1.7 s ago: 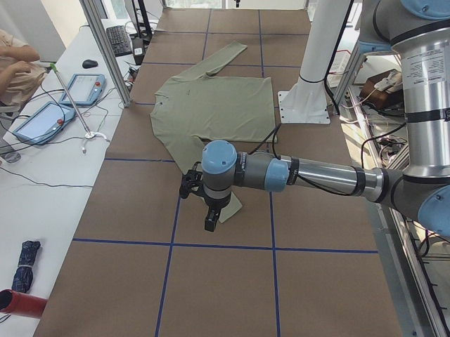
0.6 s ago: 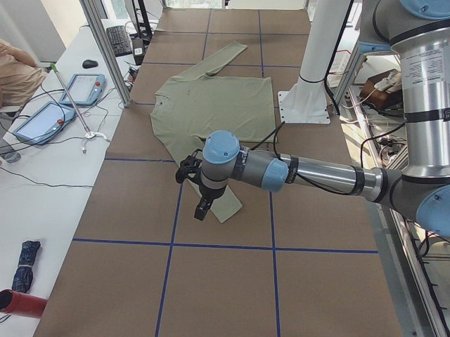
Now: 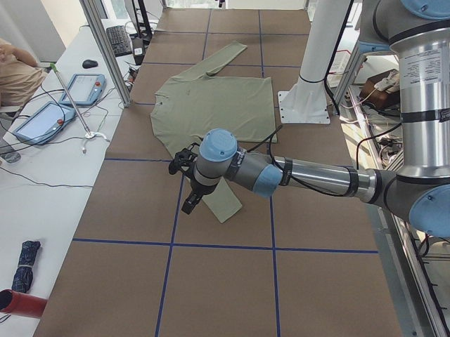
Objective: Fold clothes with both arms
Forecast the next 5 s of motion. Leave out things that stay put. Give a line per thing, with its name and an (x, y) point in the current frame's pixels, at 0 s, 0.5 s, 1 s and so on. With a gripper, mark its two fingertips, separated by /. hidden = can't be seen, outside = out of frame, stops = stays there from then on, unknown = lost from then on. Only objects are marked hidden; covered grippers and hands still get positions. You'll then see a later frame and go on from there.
robot's right gripper: (221, 8)/(217, 2) (224, 22)/(223, 17) (231, 36)/(230, 32) (234, 42)/(232, 38) (235, 44)/(233, 40) (236, 45)/(235, 41) (236, 45)/(235, 42) (235, 44)/(235, 43) (232, 41)/(232, 41) (221, 40)/(221, 40) (204, 48)/(204, 47)

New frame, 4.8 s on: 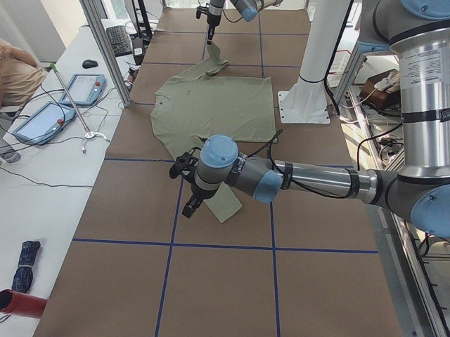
robot's left gripper: (189, 213)/(204, 194) (190, 215)/(204, 195) (190, 216)/(204, 197) (190, 218)/(205, 198) (190, 218)/(205, 198) (190, 218)/(204, 198) (176, 202)/(192, 184) (174, 198)/(191, 180) (194, 204)/(207, 185) (220, 204)/(232, 188) (232, 208)/(244, 193)
robot's right gripper: (209, 45)/(209, 44) (194, 54)/(194, 54) (187, 74)/(187, 74) (197, 100)/(197, 100) (196, 104)/(196, 104) (190, 107)/(193, 102) (184, 102)/(190, 92) (178, 74)/(182, 65) (189, 40)/(188, 32) (203, 26)/(200, 19) (205, 25)/(203, 18)

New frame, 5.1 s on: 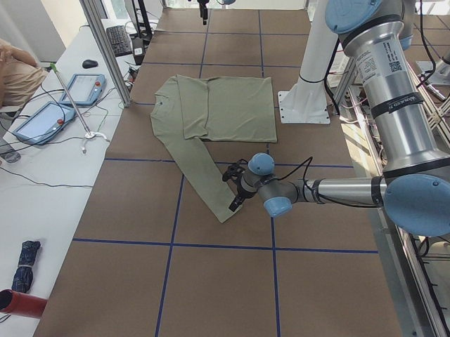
olive green long-sleeve shirt: (210, 121) (210, 121) (210, 121) (210, 121) (210, 119) (210, 117) (210, 114) (211, 110) stops
robot's left gripper: (233, 209)/(245, 195) (235, 211)/(243, 201) (236, 211)/(243, 203) (238, 208)/(241, 205) (237, 197)/(237, 197) (201, 162)/(201, 161) (174, 112)/(174, 112) (178, 72)/(178, 72) (204, 66)/(204, 66) (217, 67)/(217, 66) (214, 72)/(222, 63)

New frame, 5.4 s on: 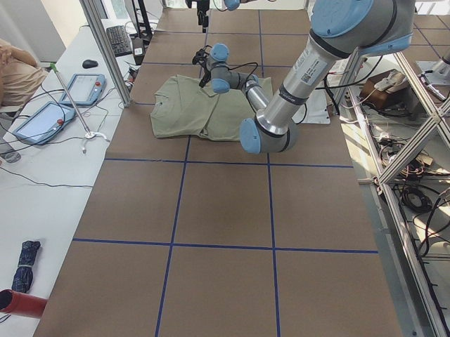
robot's left gripper: (203, 85)/(212, 74) (183, 109)/(194, 98) (173, 129)/(187, 118) stops
robot's right gripper: (205, 33)/(201, 26) (204, 53)/(202, 45) (206, 79)/(205, 69) (206, 95)/(206, 85) (209, 98)/(208, 89) (210, 97)/(209, 90) (211, 97)/(210, 91) (210, 93)/(210, 93) (213, 84)/(213, 84) (212, 74)/(212, 74) (208, 72)/(208, 72)

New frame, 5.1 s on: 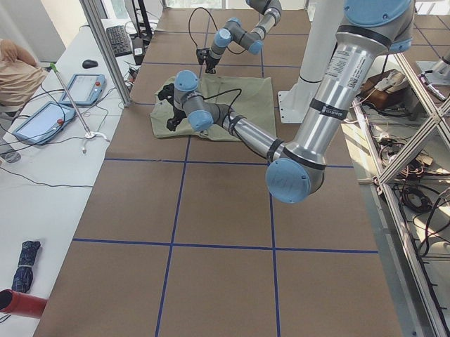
robot's left gripper: (174, 130)/(188, 118) (176, 127)/(189, 115) (201, 125)/(209, 110) (235, 126)/(237, 110) (261, 135)/(258, 123) (273, 144)/(269, 133) (276, 144)/(272, 133) (274, 138)/(274, 138) (274, 133)/(274, 132) (274, 129)/(274, 129) (274, 129)/(274, 128)
robot's right gripper: (207, 72)/(207, 72) (209, 78)/(207, 69) (227, 71)/(227, 63) (249, 68)/(252, 64) (257, 67)/(260, 63) (257, 67)/(260, 63) (257, 67)/(260, 63) (257, 68)/(261, 64) (261, 71)/(266, 67) (265, 78)/(269, 74) (265, 80)/(269, 76)

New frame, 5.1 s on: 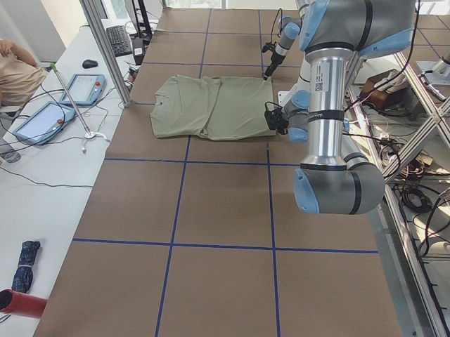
olive green long-sleeve shirt: (213, 108) (213, 108) (213, 108) (213, 108) (213, 107) (212, 106) (208, 107) (204, 107) stops
robot's left gripper: (274, 129)/(274, 128) (274, 129)/(274, 128) (274, 129)/(274, 128) (276, 119)/(276, 119) (284, 88)/(284, 87) (247, 91)/(247, 90) (205, 104)/(205, 104) (186, 116)/(186, 116) (175, 128)/(175, 127) (173, 129)/(174, 129) (175, 129)/(177, 123)
robot's right gripper: (265, 80)/(269, 76) (266, 81)/(270, 77) (267, 81)/(268, 80) (266, 72)/(266, 72) (267, 49)/(268, 49) (241, 51)/(241, 51) (216, 57)/(216, 56) (199, 63)/(200, 63) (186, 69)/(187, 69) (183, 68)/(183, 68) (183, 70)/(185, 67)

